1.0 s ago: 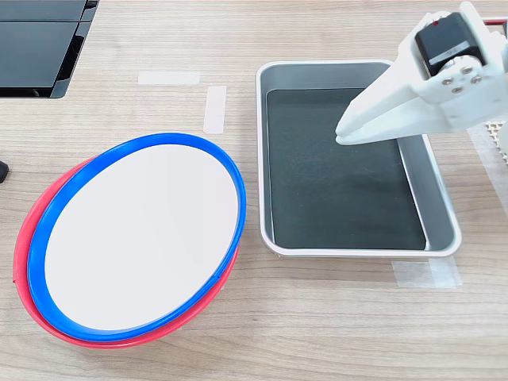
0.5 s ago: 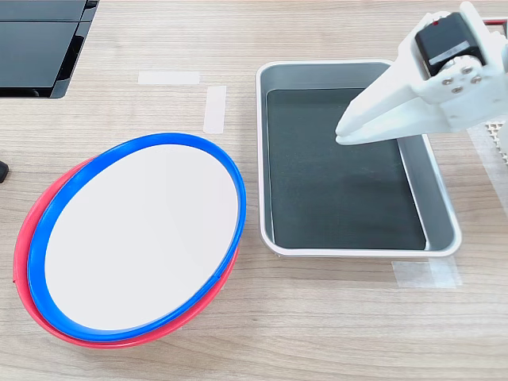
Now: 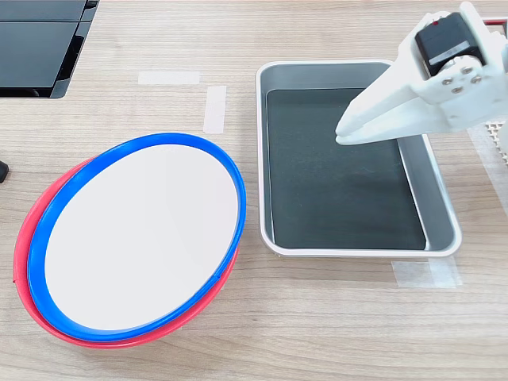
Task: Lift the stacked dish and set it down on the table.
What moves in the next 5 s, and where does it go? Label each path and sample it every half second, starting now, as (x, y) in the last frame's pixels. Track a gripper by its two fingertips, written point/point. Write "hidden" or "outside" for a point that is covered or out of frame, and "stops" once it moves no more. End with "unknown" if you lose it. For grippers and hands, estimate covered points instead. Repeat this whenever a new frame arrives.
white bowl with blue rim: (137, 237) (137, 237) (137, 237) (137, 237) (137, 237) (136, 238) (120, 215) (125, 88) (136, 65) (145, 74) (150, 79)
gripper: (342, 79)/(342, 80) (342, 79)/(342, 80) (347, 96)/(347, 98) (261, 122)/(286, 136) (223, 171)/(252, 178) (211, 178)/(212, 178) (208, 140)/(209, 141) (210, 16)/(211, 17) (215, 6)/(215, 7) (204, 34)/(205, 34) (205, 47)/(206, 48)

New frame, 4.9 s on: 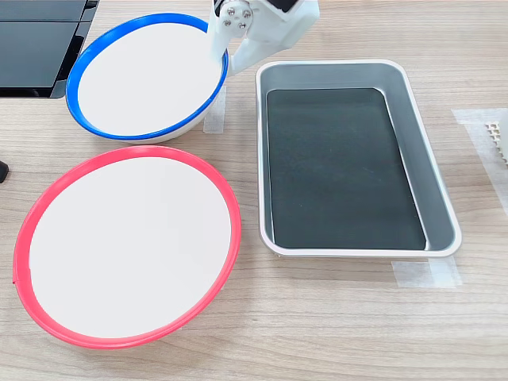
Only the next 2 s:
white bowl with blue rim: (148, 78) (161, 85) stops
gripper: (203, 44)/(203, 44) (222, 57)/(233, 62) (256, 11)/(257, 11) (326, 37)/(327, 37) (341, 67)/(341, 67)

